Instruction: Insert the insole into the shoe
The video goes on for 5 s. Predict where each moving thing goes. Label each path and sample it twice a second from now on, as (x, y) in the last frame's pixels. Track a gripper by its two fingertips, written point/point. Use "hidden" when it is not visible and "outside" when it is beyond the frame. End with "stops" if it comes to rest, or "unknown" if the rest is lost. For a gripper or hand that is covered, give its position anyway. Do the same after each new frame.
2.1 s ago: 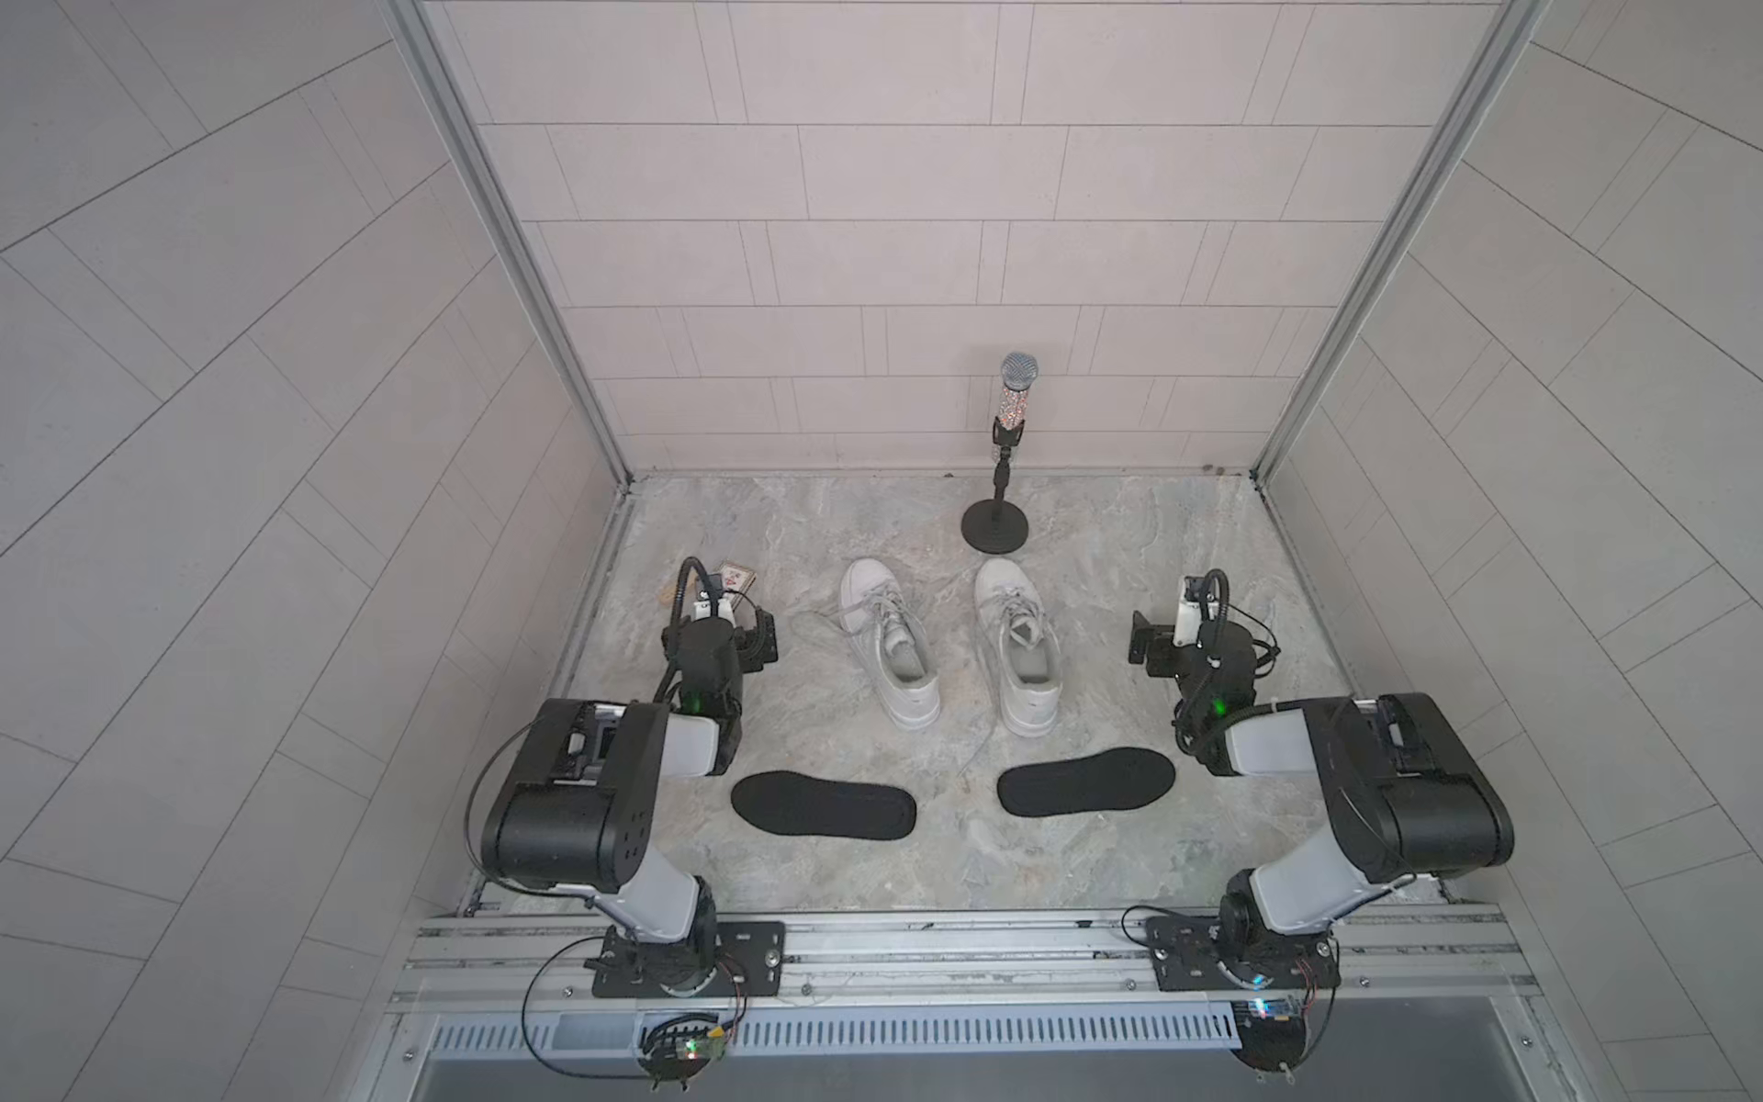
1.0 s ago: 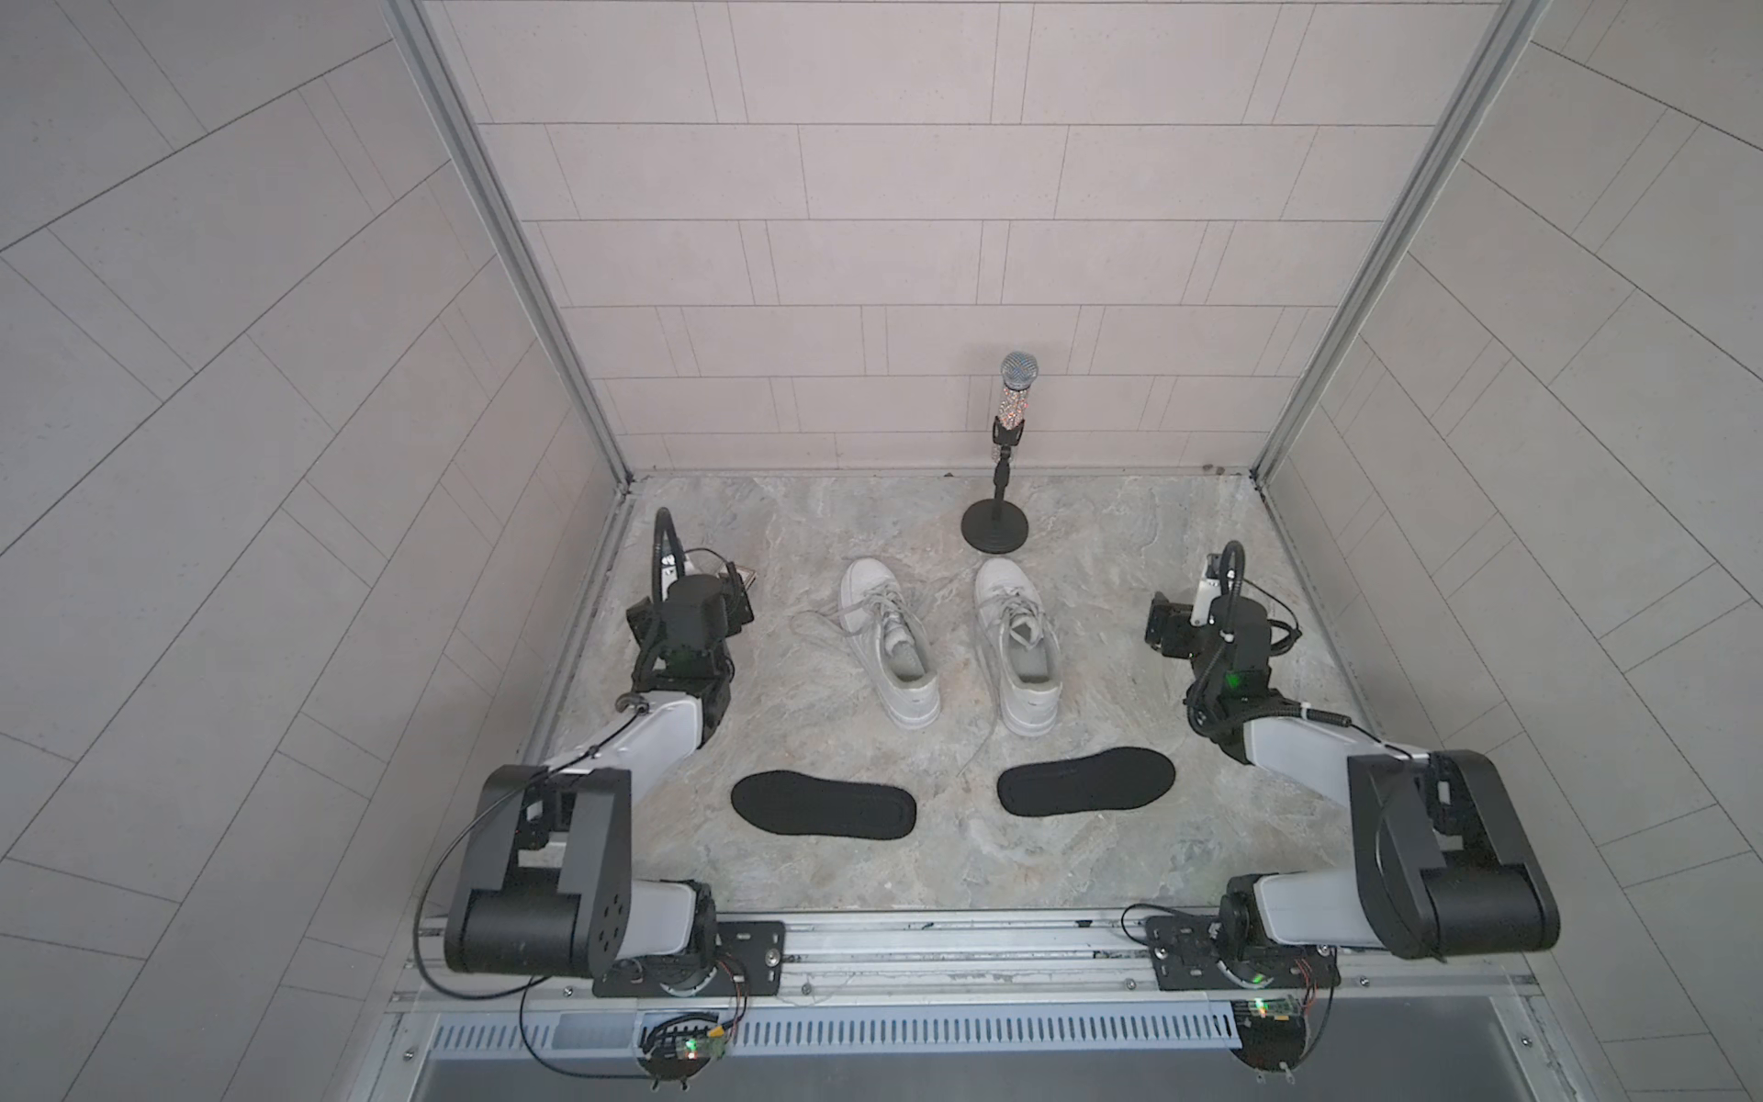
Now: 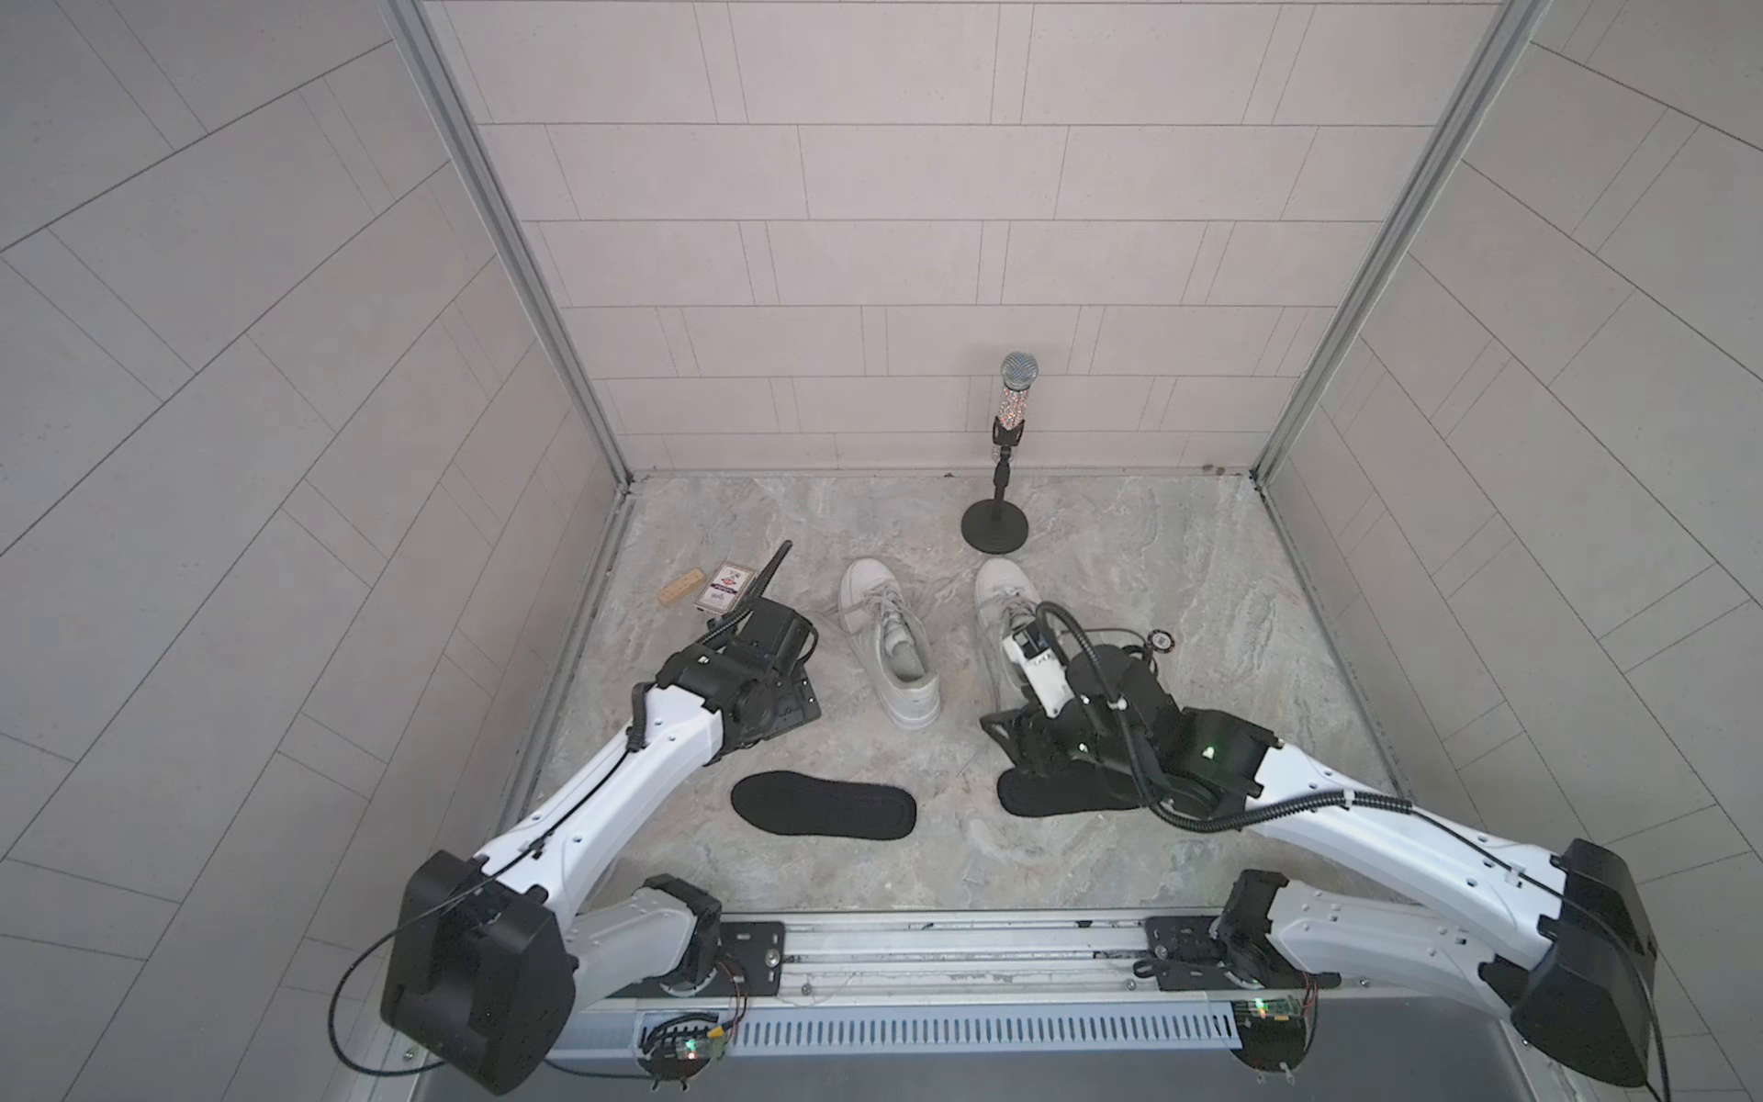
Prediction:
black insole: (821, 804) (821, 804) (819, 806) (850, 756) (879, 709) (894, 688) (909, 667) (921, 670) (939, 684) (957, 709) (937, 708)
left gripper: (766, 727)/(818, 711) (755, 685)/(799, 668) (768, 657)/(796, 672) (790, 630)/(804, 669) (810, 616)/(819, 658) (829, 606)/(834, 647) (849, 595)/(849, 636) (862, 614)/(862, 636) (885, 634)/(884, 645) (914, 649)/(911, 660) (907, 642)/(905, 653)
right gripper: (1005, 760)/(986, 722) (944, 822)/(923, 786) (911, 833)/(897, 805) (934, 793)/(927, 774) (963, 756)/(957, 740) (979, 735)/(973, 720) (995, 714)/(989, 700) (1000, 714)/(994, 696) (998, 712)/(992, 689) (986, 713)/(975, 683) (969, 738)/(947, 710)

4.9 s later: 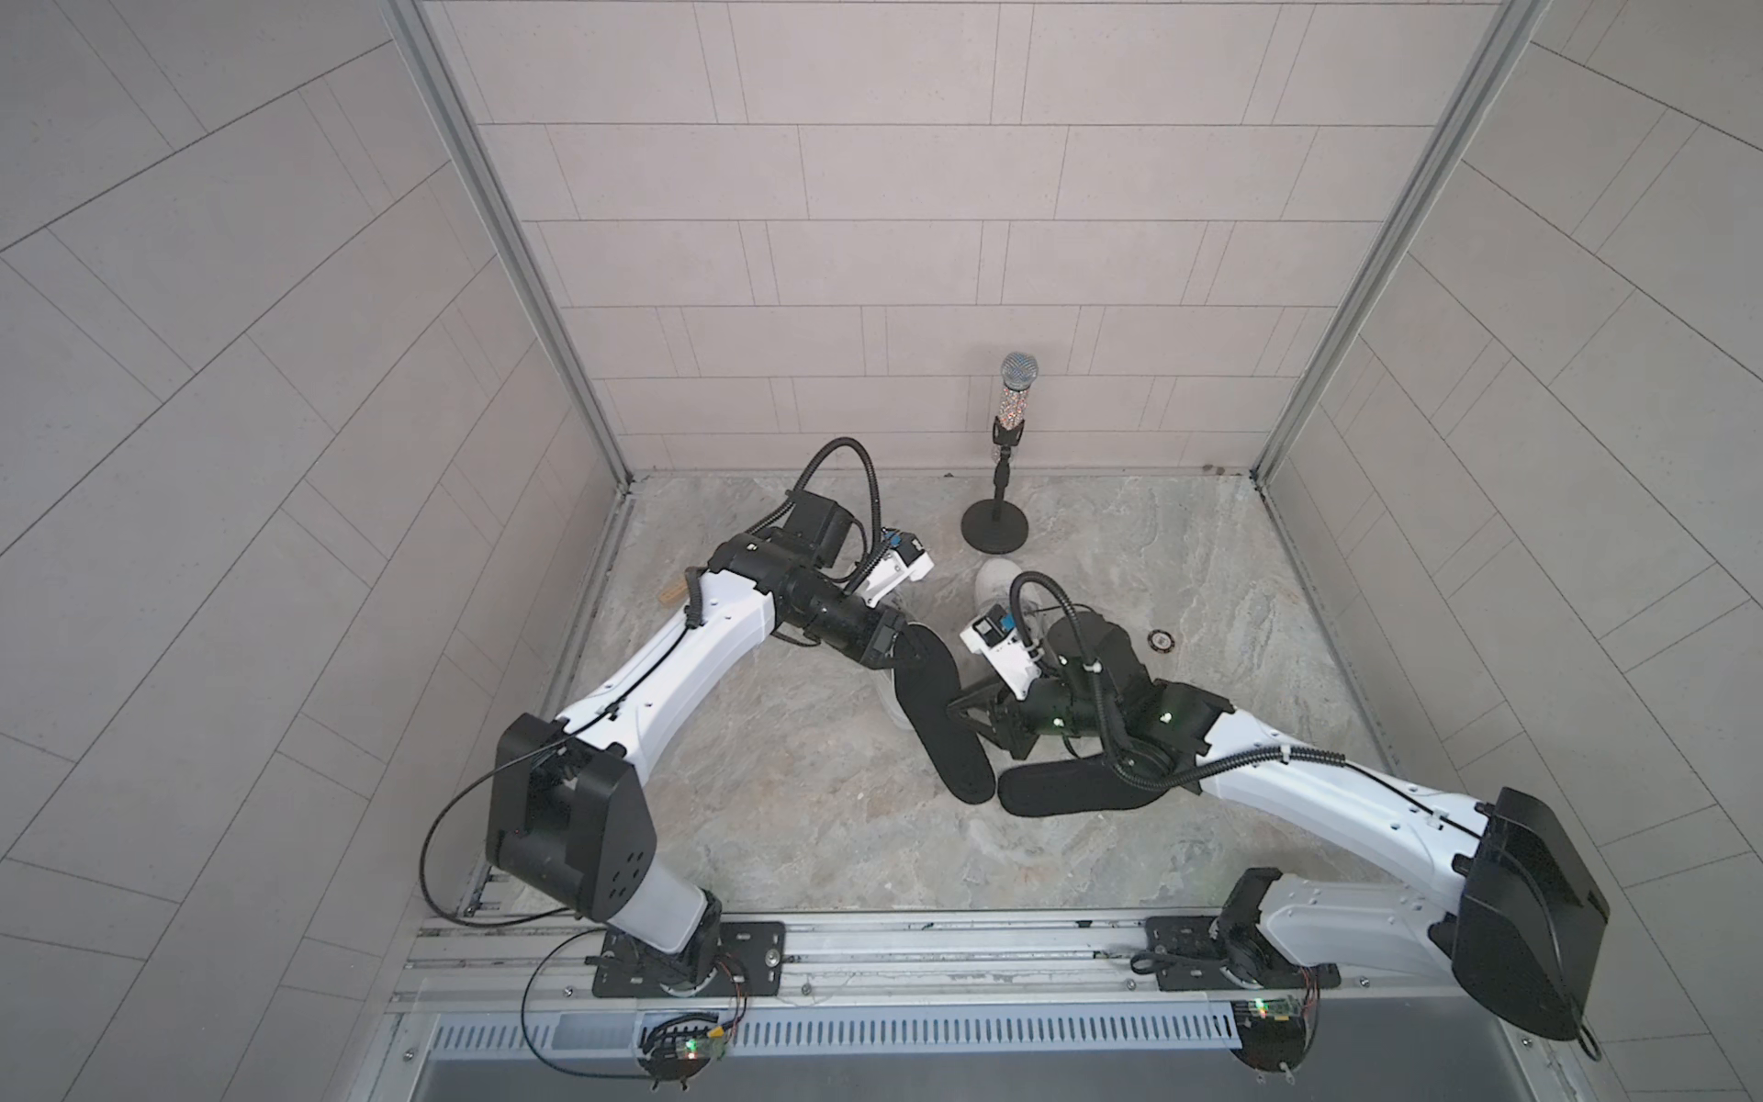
black insole: (939, 711) (926, 697) (927, 697) (928, 697) (943, 680) (958, 663) (987, 652) (1026, 645) (1050, 634) (1050, 631) (1063, 628)
left gripper: (909, 645)/(906, 656) (901, 631)/(898, 642) (897, 631)/(894, 643) (892, 631)/(890, 645) (889, 621)/(891, 641) (886, 612)/(892, 638) (890, 630)/(904, 644) (899, 668)/(921, 658) stops
right gripper: (972, 733)/(950, 705) (953, 758)/(931, 727) (946, 759)/(915, 726) (939, 760)/(898, 725) (946, 726)/(917, 700) (952, 693)/(936, 676) (974, 668)/(965, 657) (1008, 656)/(1000, 644) (1027, 642)/(1019, 628) (1027, 639)/(1019, 628) (1044, 636)/(1039, 623)

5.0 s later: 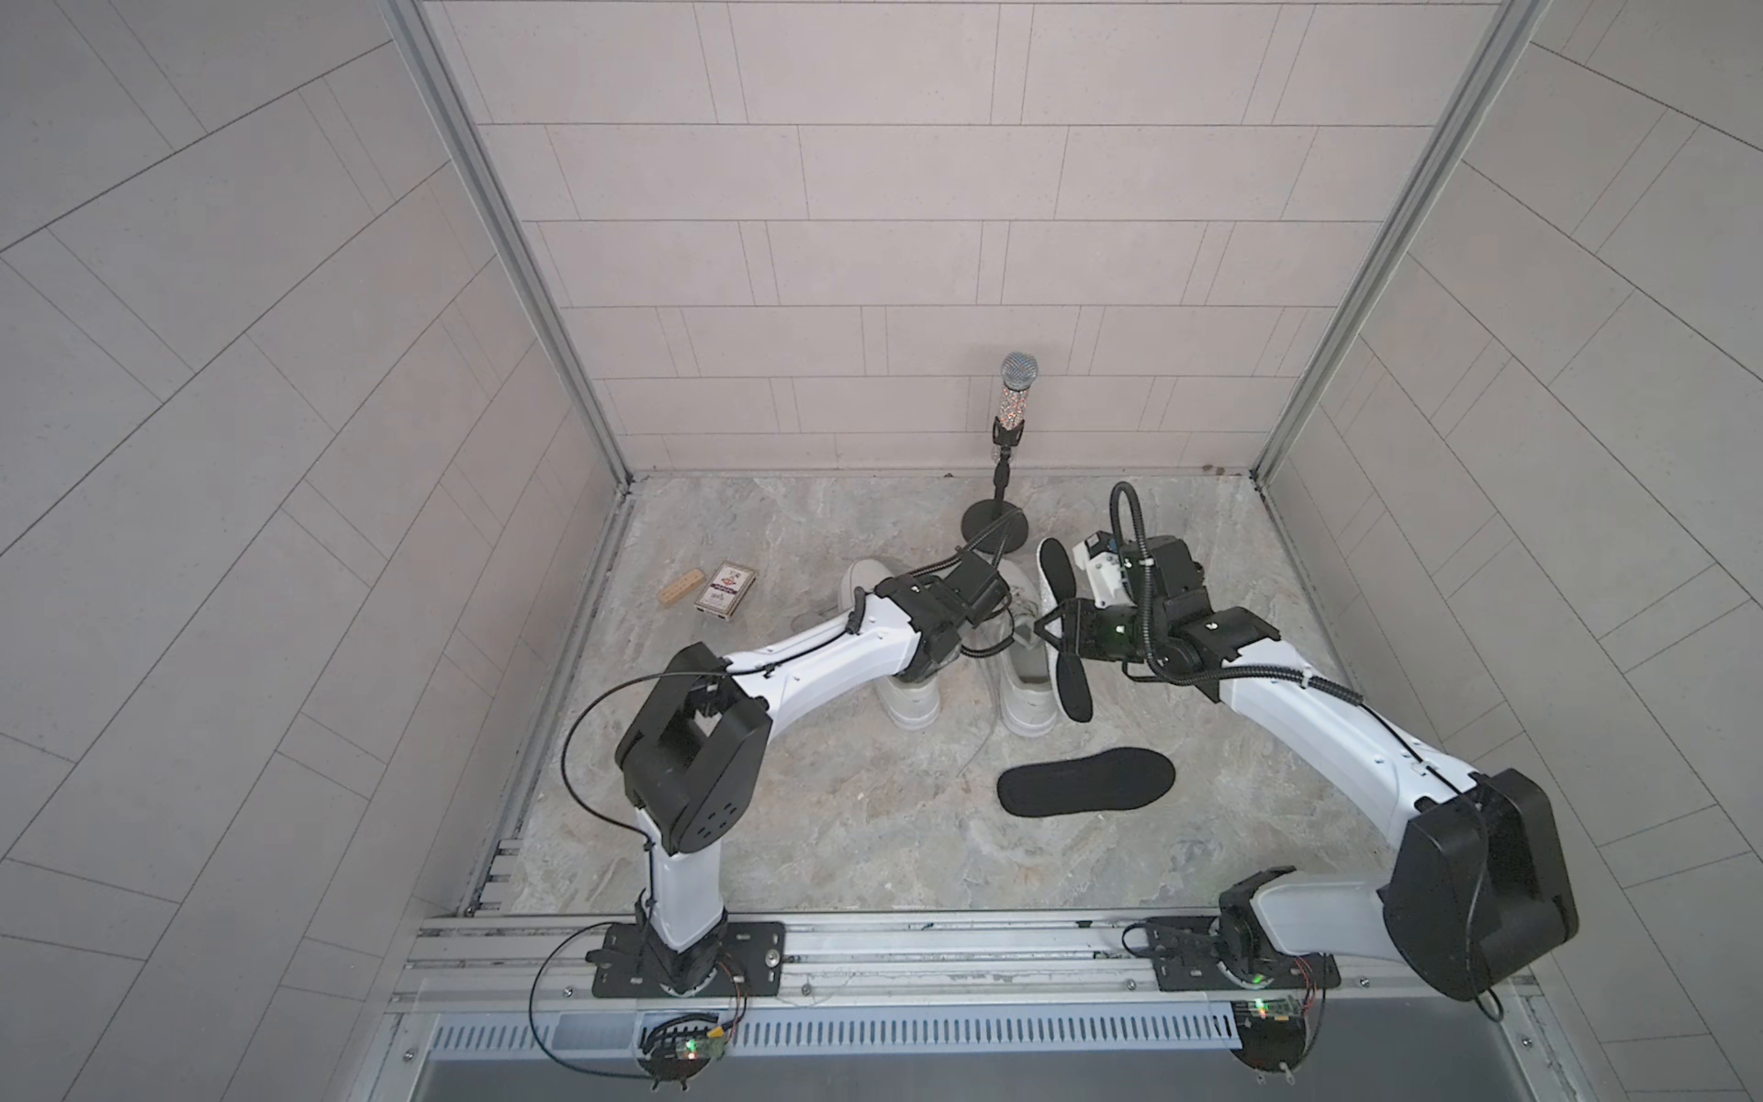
black insole: (1063, 628) (1072, 625) (1072, 628) (1055, 646) (1014, 684) (982, 712) (980, 717) (998, 706) (1005, 704) (998, 713) (990, 723)
white sneaker: (890, 642) (890, 642) (890, 642) (888, 645) (888, 660) (900, 674) (913, 673) (916, 674) (913, 676) (904, 678) (894, 680)
left gripper: (901, 678)/(923, 672) (901, 678)/(922, 672) (901, 677)/(917, 672) (894, 664)/(905, 661) (884, 647)/(895, 644) (889, 650)/(900, 644) (899, 659)/(910, 654) (907, 674)/(918, 671) (908, 683)/(919, 680) (898, 682)/(909, 679) (889, 681)/(900, 678)
right gripper: (1044, 636)/(1039, 623) (1052, 634)/(1047, 620) (1052, 635)/(1047, 622) (1037, 655)/(1030, 644) (997, 698)/(989, 687) (966, 723)/(959, 712) (962, 725)/(956, 714) (977, 713)/(970, 702) (985, 710)/(977, 699) (982, 723)/(973, 712) (979, 736)/(970, 725)

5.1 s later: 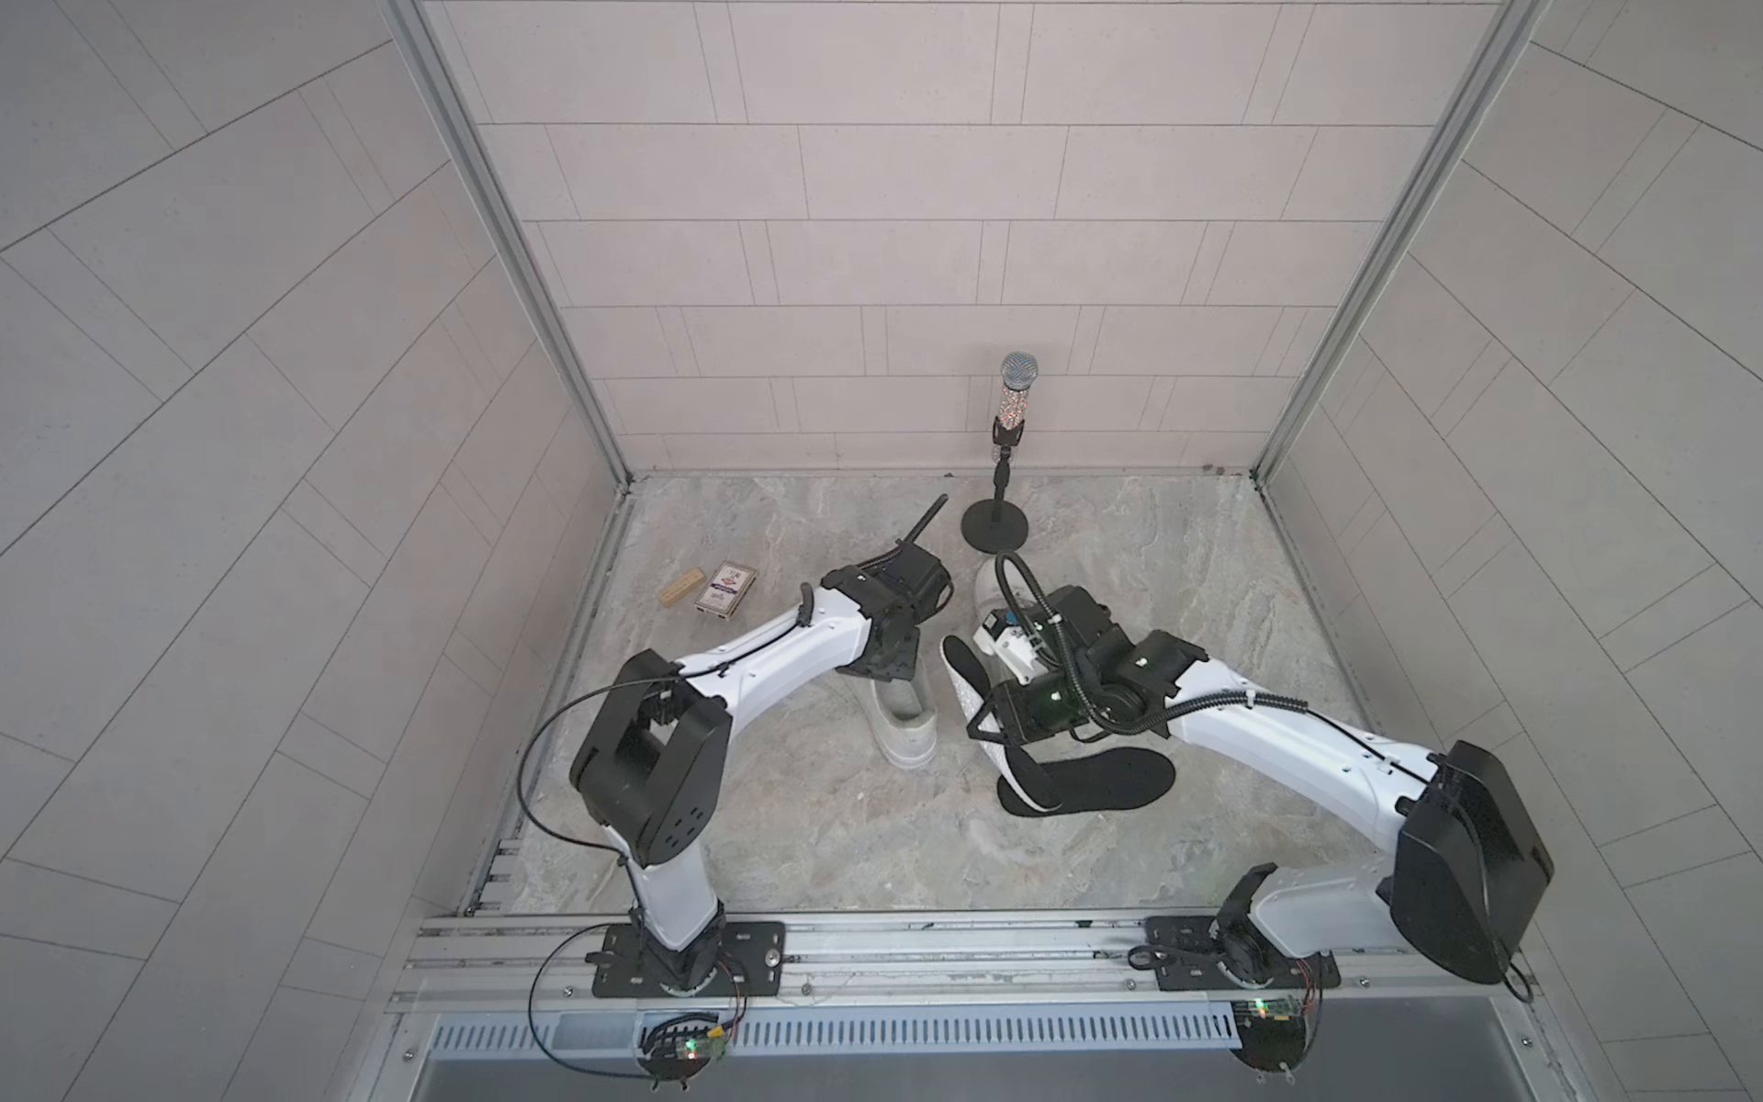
black insole: (989, 725) (967, 733) (953, 733) (972, 755) (969, 759) (966, 763) (965, 765) (968, 762) (968, 756) (967, 749) (965, 742)
white sneaker: (892, 680) (906, 692) (912, 692) (915, 694) (914, 685) (912, 675) (916, 668) (927, 665) stops
left gripper: (887, 680)/(898, 678) (898, 680)/(909, 678) (904, 689)/(915, 686) (912, 708)/(923, 705) (911, 718)/(922, 715) (910, 727)/(921, 724) (911, 730)/(923, 728) (918, 724)/(929, 722) (920, 718)/(930, 715) stops
right gripper: (978, 738)/(970, 727) (953, 744)/(945, 736) (937, 738)/(931, 727) (953, 769)/(945, 758) (948, 770)/(941, 759) (942, 771)/(936, 760) (943, 770)/(937, 760) (952, 767)/(945, 758) (955, 762)/(946, 754) stops

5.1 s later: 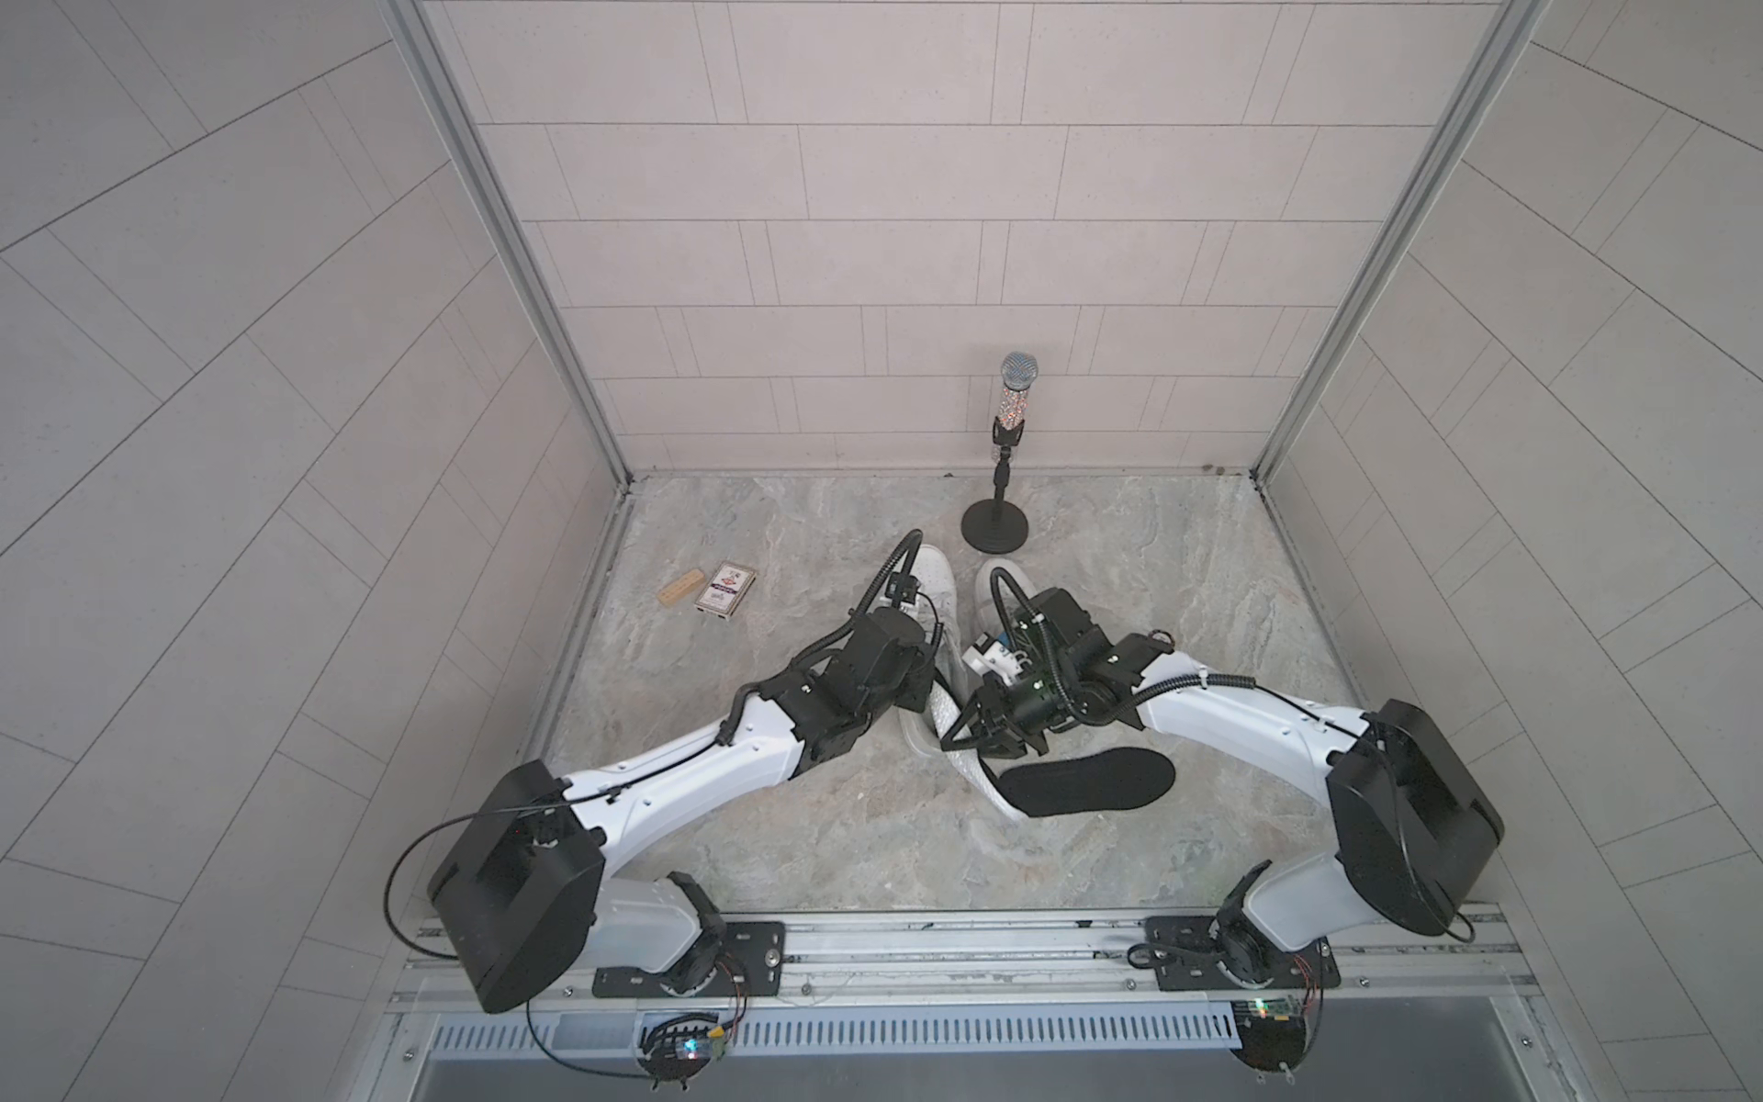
black insole: (964, 741) (976, 716) (968, 703) (956, 694) (955, 693) (956, 688) (951, 688) (943, 692) (936, 695) stops
white sneaker: (928, 656) (938, 658) (928, 667) (915, 678) (916, 679) (916, 685) stops
left gripper: (917, 703)/(928, 700) (924, 703)/(935, 700) (918, 698)/(929, 695) (909, 692)/(920, 689) (911, 690)/(922, 687) (907, 682)/(918, 678) (900, 679)/(911, 673) (894, 681)/(904, 674) (892, 683)/(900, 675) (902, 682)/(910, 673) (912, 681)/(920, 672)
right gripper: (950, 749)/(942, 741) (962, 726)/(954, 718) (954, 717)/(947, 707) (942, 711)/(937, 700) (937, 703)/(932, 692) (941, 701)/(934, 687) (936, 710)/(926, 692) (926, 723)/(912, 701) (923, 729)/(906, 705) (950, 712)/(934, 690) (978, 694)/(961, 675)

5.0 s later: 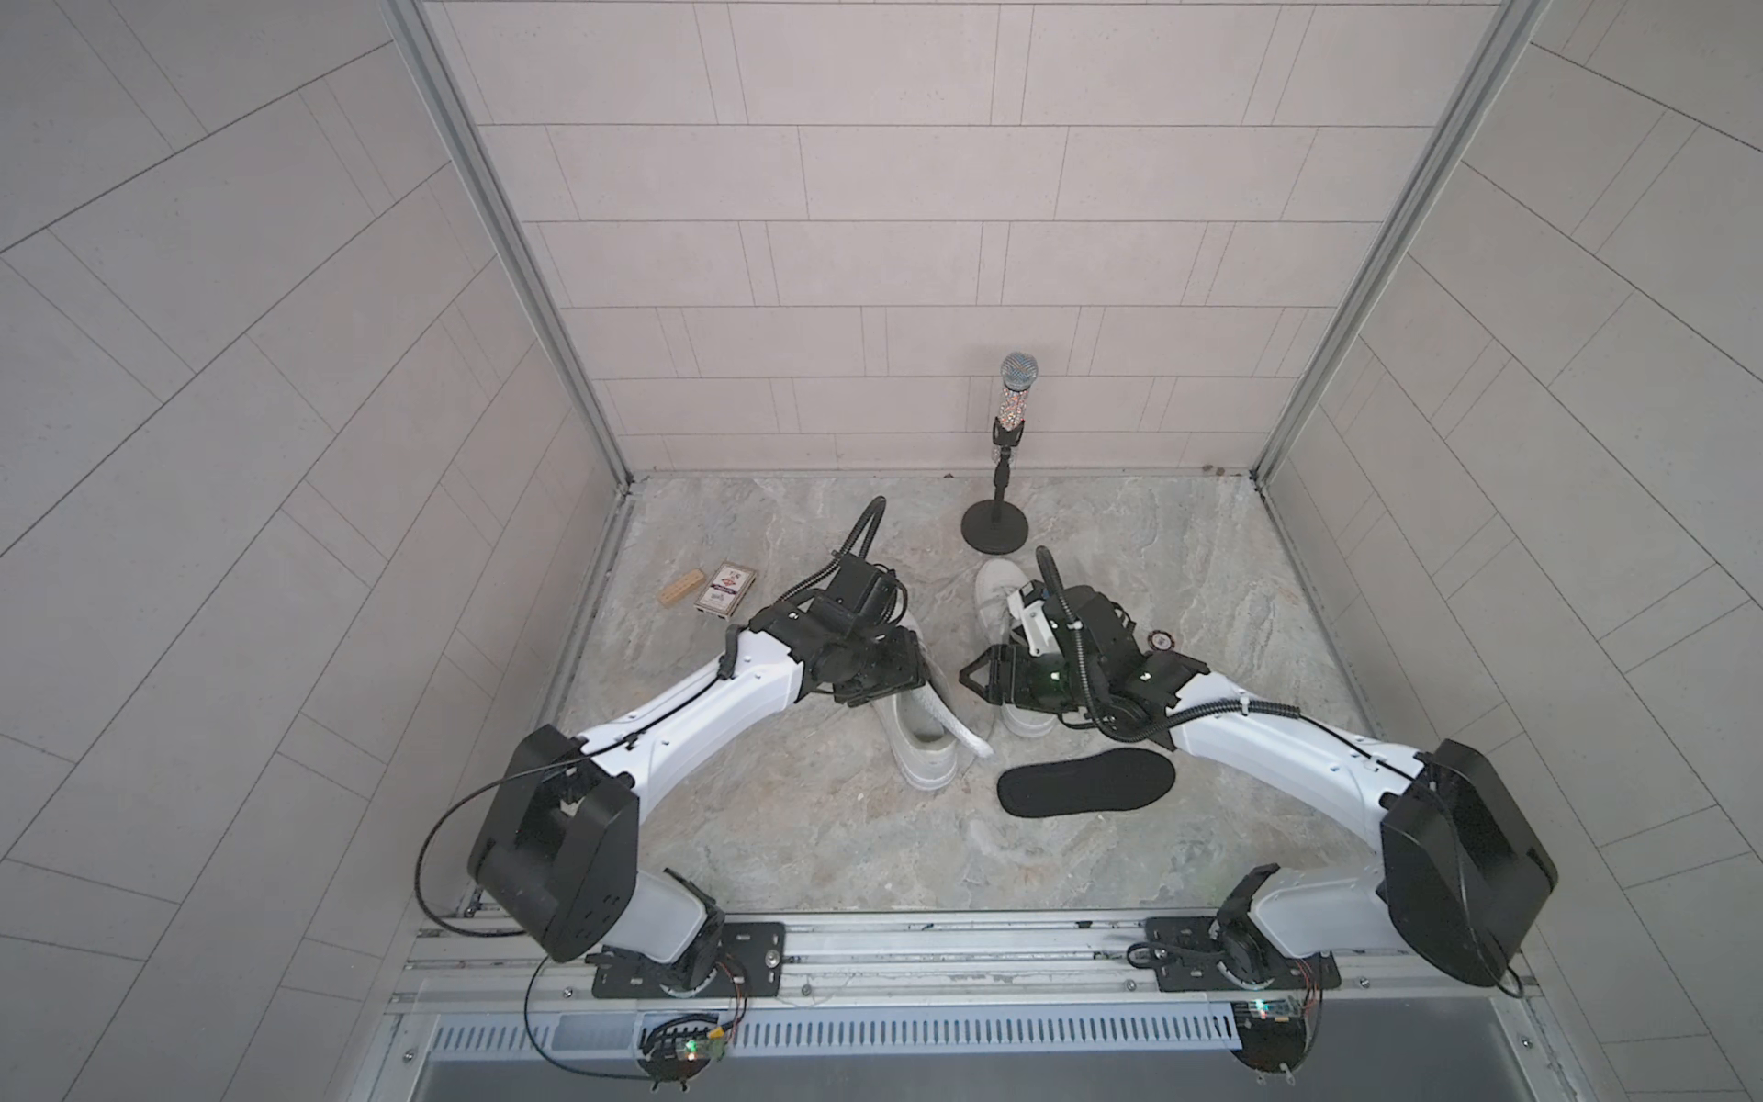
black insole: (934, 703) (928, 707) (923, 711) (923, 716) (928, 705) (945, 702) (963, 695) (969, 685) (967, 669) (997, 686) (978, 692)
white sneaker: (912, 694) (912, 694) (912, 694) (912, 694) (915, 680) (935, 672) (947, 663) (950, 664) (948, 669) (915, 650) (912, 650)
left gripper: (912, 680)/(920, 672) (904, 698)/(913, 690) (895, 716)/(906, 708) (898, 722)/(909, 714) (898, 705)/(909, 697) (917, 687)/(928, 682) (930, 684)/(941, 679) (934, 673)/(947, 667) (928, 661)/(945, 653) (892, 647)/(920, 645) (904, 639)/(920, 620)
right gripper: (978, 694)/(961, 675) (970, 714)/(953, 694) (961, 733)/(945, 714) (964, 736)/(953, 719) (967, 719)/(959, 705) (989, 717)/(981, 702) (1008, 712)/(999, 696) (1011, 704)/(1002, 688) (1011, 689)/(1000, 672) (1052, 714)/(1041, 697) (1055, 727)/(1044, 708)

